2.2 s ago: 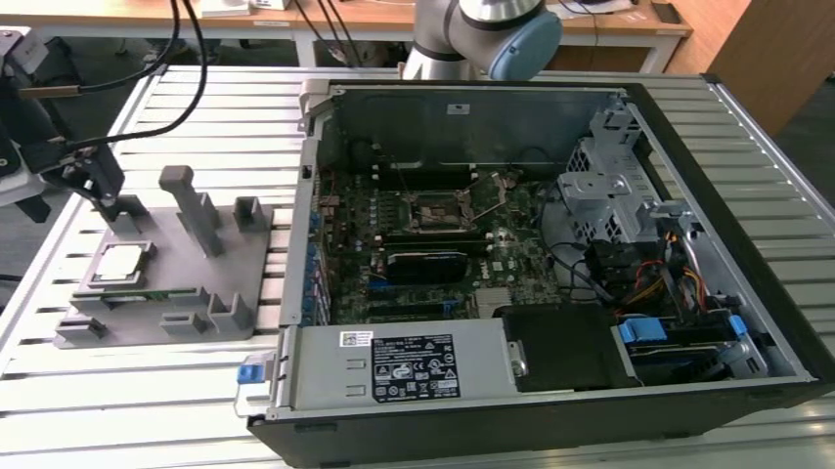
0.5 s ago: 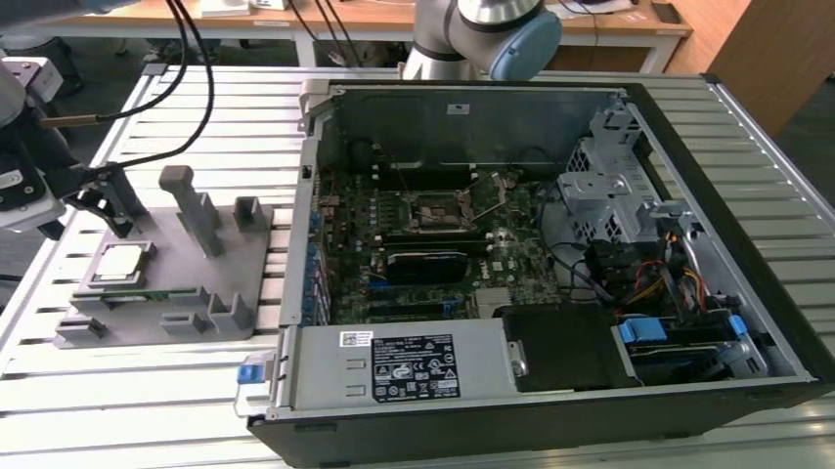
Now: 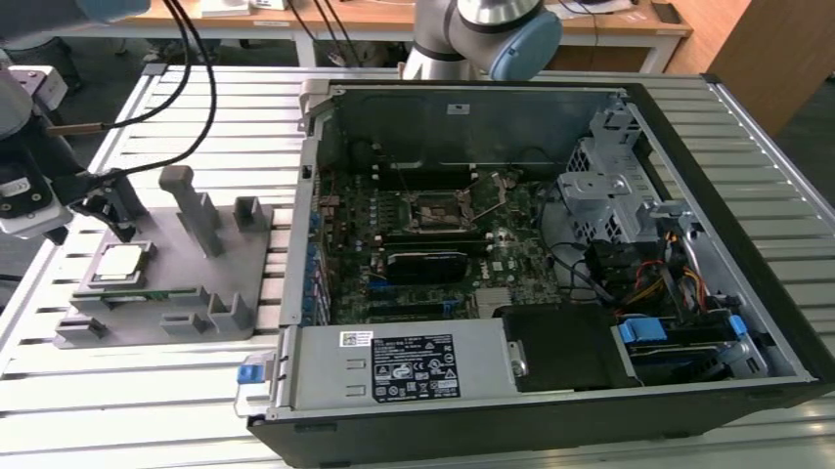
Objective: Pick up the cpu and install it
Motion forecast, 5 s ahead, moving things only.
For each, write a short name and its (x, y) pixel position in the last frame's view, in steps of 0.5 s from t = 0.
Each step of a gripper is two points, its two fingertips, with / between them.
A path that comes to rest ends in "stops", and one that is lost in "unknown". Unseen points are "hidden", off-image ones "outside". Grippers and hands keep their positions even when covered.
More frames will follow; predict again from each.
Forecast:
gripper: (129, 248)/(69, 250) (132, 252)/(73, 255) (135, 255)/(76, 258) (137, 259)/(80, 262) (140, 262)/(83, 264) (142, 265)/(85, 267) (143, 267)/(88, 270) (140, 271)/(96, 272) stops

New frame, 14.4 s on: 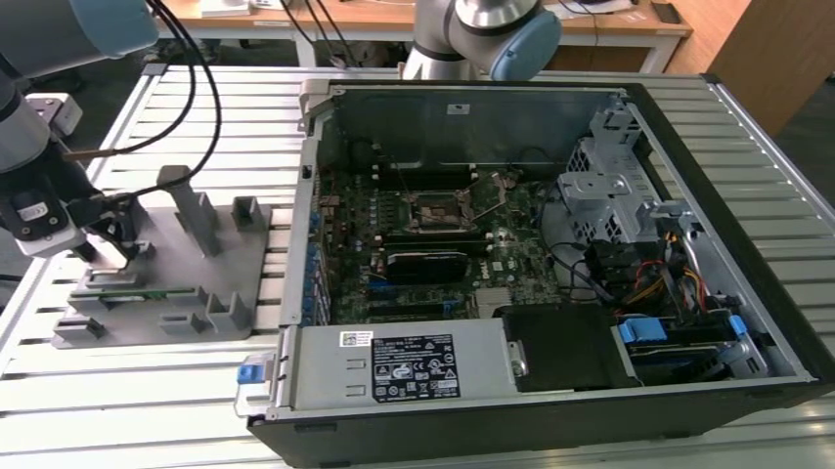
silver square CPU: (108, 257) (107, 255) (104, 253) (100, 250) (97, 247) (94, 243) (91, 240) (88, 237) (85, 234) (82, 231) (79, 229)
gripper: (132, 265)/(95, 267) (131, 263)/(94, 265) (130, 262)/(93, 264) (127, 258)/(89, 260) (125, 255)/(87, 257) (122, 252)/(83, 254) (119, 249)/(80, 251) (117, 246)/(78, 248) (115, 243)/(75, 245) (112, 240)/(72, 242) (110, 237)/(70, 239)

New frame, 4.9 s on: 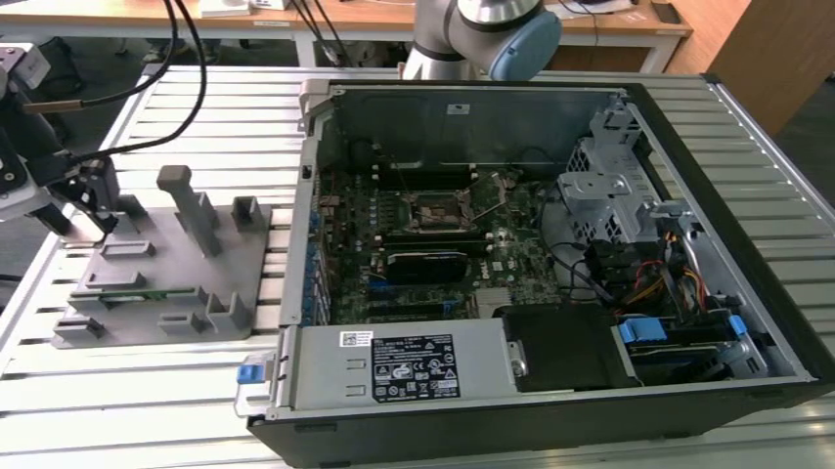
silver square CPU: (80, 229) (77, 227) (75, 224) (73, 221) (70, 219) (68, 216) (65, 212) (62, 209) (58, 205) (55, 202) (52, 199)
gripper: (111, 238)/(70, 240) (108, 235)/(68, 237) (106, 233)/(65, 234) (104, 230)/(63, 232) (102, 227)/(60, 229) (99, 224)/(57, 226) (97, 221)/(54, 222) (94, 218)/(51, 219) (91, 214)/(48, 216) (88, 211)/(45, 212) (86, 207)/(42, 209)

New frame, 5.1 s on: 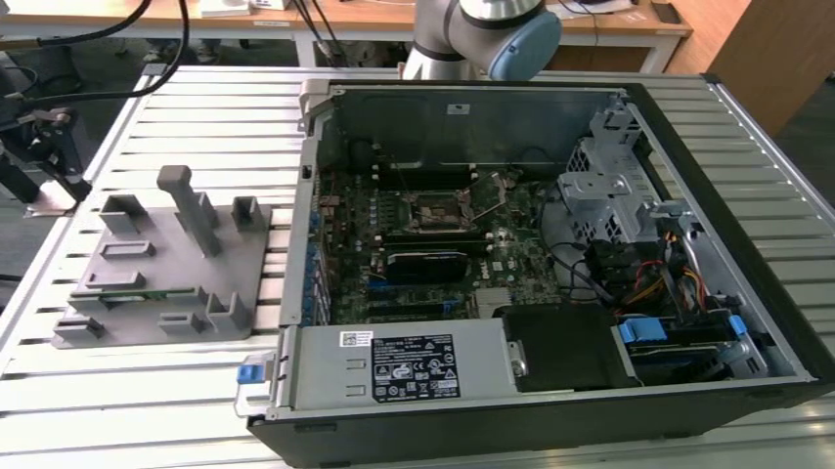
silver square CPU: (51, 198) (48, 195) (44, 192) (41, 188) (38, 185) (35, 181) (31, 178) (28, 174) (24, 170) (21, 166) (17, 162)
gripper: (85, 207)/(41, 208) (83, 203)/(38, 205) (80, 200)/(36, 202) (78, 197)/(33, 199) (75, 194)/(30, 195) (72, 190)/(26, 192) (69, 187)/(23, 188) (67, 183)/(20, 185) (64, 179)/(17, 181) (60, 175)/(13, 177) (57, 170)/(9, 172)

